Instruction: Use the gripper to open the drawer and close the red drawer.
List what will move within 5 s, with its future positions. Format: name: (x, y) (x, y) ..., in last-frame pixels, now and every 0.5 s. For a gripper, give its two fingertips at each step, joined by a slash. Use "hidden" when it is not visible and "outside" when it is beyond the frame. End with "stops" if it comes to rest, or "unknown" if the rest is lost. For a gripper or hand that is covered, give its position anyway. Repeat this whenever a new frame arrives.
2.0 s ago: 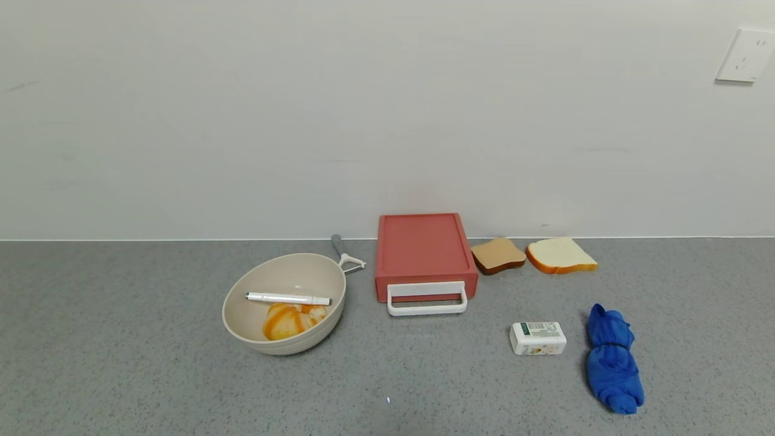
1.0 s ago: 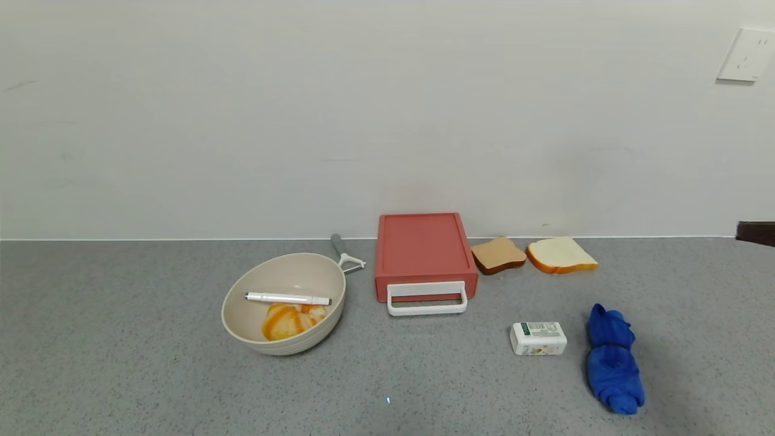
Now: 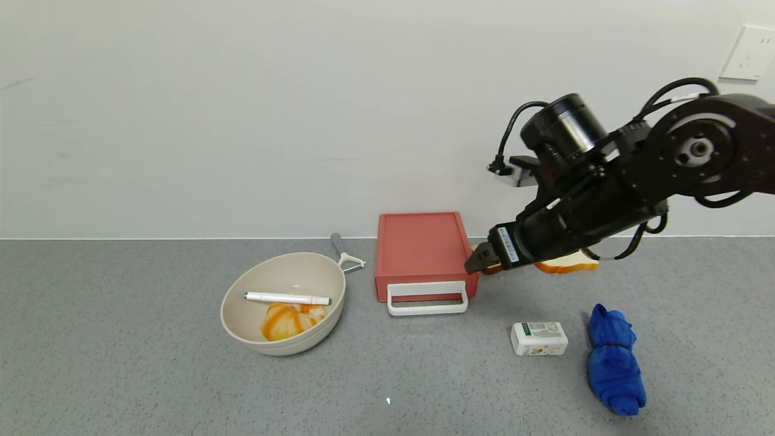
red drawer with white handle: (425, 265) (425, 265) (425, 265) (425, 265) (425, 265) (425, 265) (425, 265) (425, 265) (426, 268) (427, 275) (427, 286)
robot's right gripper: (468, 269)/(523, 257) (457, 288)/(485, 283) (460, 291)/(463, 291) (435, 287)/(438, 287) (420, 295)/(423, 294) (420, 295)/(423, 295) (423, 299)/(426, 299) (428, 298)/(430, 298) (427, 304)/(430, 304) (431, 316)/(434, 316) (434, 334)/(437, 334)

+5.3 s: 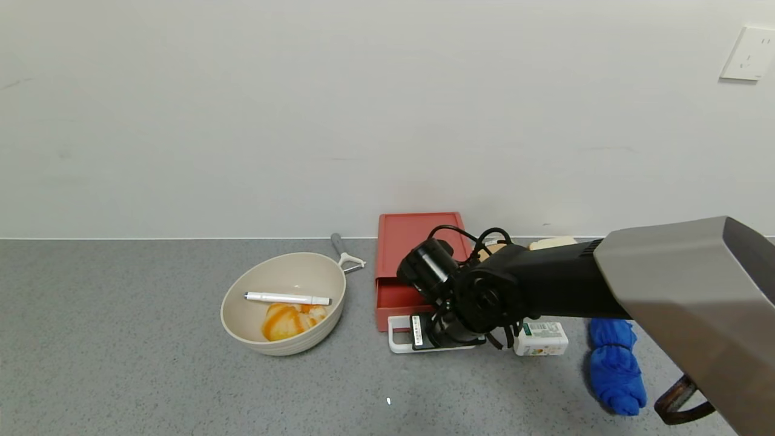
red drawer with white handle: (427, 292) (430, 309) (432, 323) (434, 333) (434, 333) (434, 333) (434, 333) (433, 336) stops
robot's right gripper: (436, 343)/(439, 343) (440, 363)/(443, 362) (445, 386)/(449, 386) (441, 393)/(445, 393) (442, 385)/(445, 385) (447, 378)/(450, 378) (442, 387)/(446, 387) (433, 398)/(436, 398) (434, 388)/(438, 387) (474, 357)/(478, 356) (598, 356)/(601, 354)

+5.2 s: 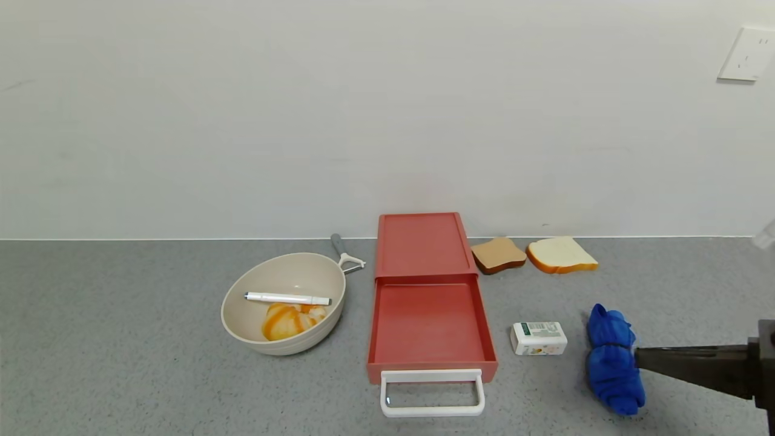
robot's right gripper: (637, 359)/(639, 358) (657, 362)/(658, 360) (656, 364)/(658, 362) (630, 338)/(632, 337) (553, 333)/(556, 333) (500, 379)/(504, 379) (470, 425)/(474, 423) outside outside/(446, 435) (436, 434)/(440, 432) (432, 425)/(436, 424)

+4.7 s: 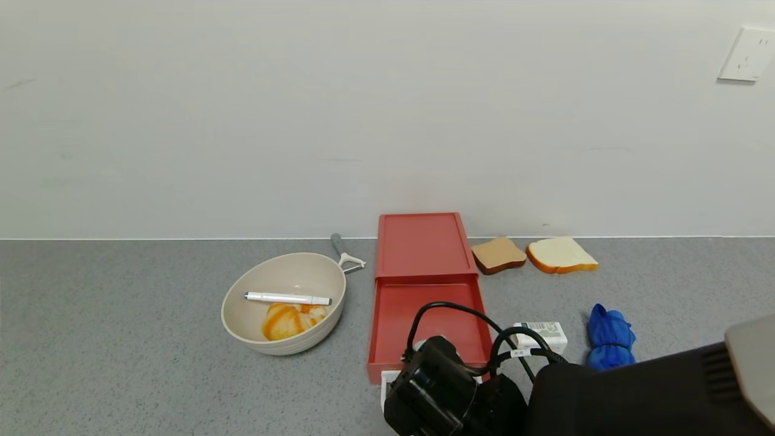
red drawer with white handle: (431, 339) (431, 339) (431, 339) (431, 339) (431, 339) (431, 339) (431, 334) (430, 319) (429, 307) (428, 295) (427, 282)
robot's right gripper: (434, 430)/(438, 429) (435, 428)/(439, 426) (436, 422)/(440, 421) (437, 420)/(441, 419) (436, 425)/(439, 424) (438, 423)/(442, 422) (437, 411)/(441, 410) (437, 392)/(440, 391) (439, 374)/(442, 373) (436, 360)/(439, 359) (432, 342)/(435, 341)

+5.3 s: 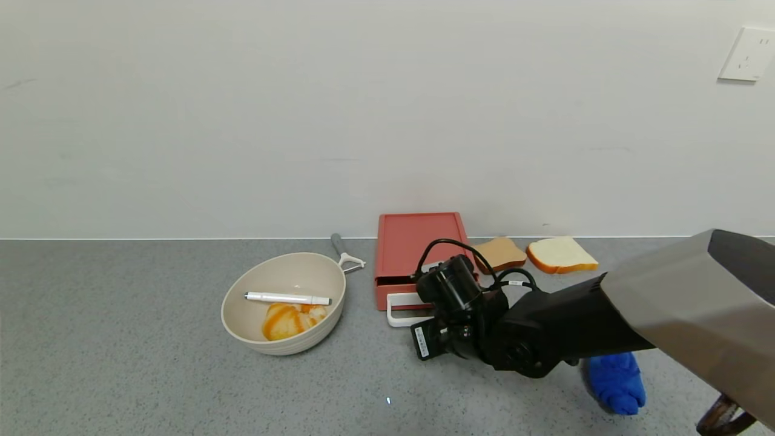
robot's right gripper: (430, 327)/(432, 326) (428, 321)/(431, 320) (428, 321)/(431, 320) (451, 303)/(455, 302) (547, 302)/(551, 301) (598, 319)/(613, 313) (606, 369)/(638, 338) (674, 384)/(712, 346) outside outside outside

